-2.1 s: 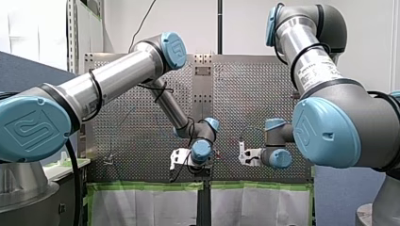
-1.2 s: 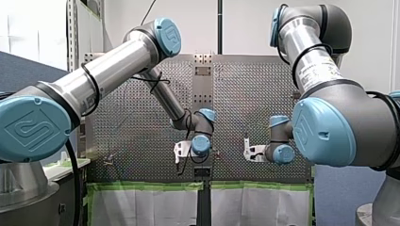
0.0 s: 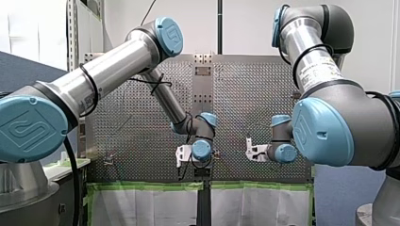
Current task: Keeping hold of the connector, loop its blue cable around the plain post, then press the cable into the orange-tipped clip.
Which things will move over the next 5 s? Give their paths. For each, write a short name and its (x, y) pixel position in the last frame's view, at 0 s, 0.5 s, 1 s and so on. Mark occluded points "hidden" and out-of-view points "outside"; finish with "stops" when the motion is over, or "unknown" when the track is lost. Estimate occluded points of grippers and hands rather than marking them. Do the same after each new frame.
robot's left gripper: (205, 156) (205, 158) (205, 155) (205, 155) (203, 158) (203, 154) (204, 155) (204, 154) (203, 152) (203, 150) (200, 146)

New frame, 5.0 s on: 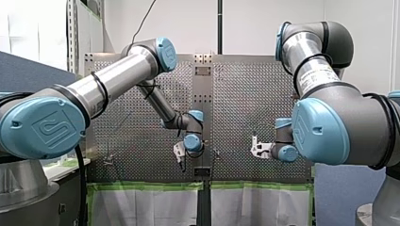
robot's left gripper: (200, 146) (199, 146) (199, 146) (201, 151) (203, 147) (200, 151) (208, 154) (215, 157) (211, 156) stops

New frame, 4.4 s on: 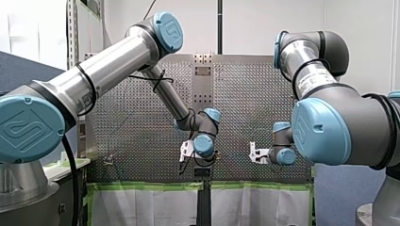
robot's left gripper: (211, 156) (209, 155) (207, 143) (200, 130) (194, 124) (187, 119) (178, 116) (169, 114) stops
robot's right gripper: (261, 155) (261, 155) (260, 155) (260, 155) (260, 156) (261, 151) (262, 136) (265, 120) (267, 114) stops

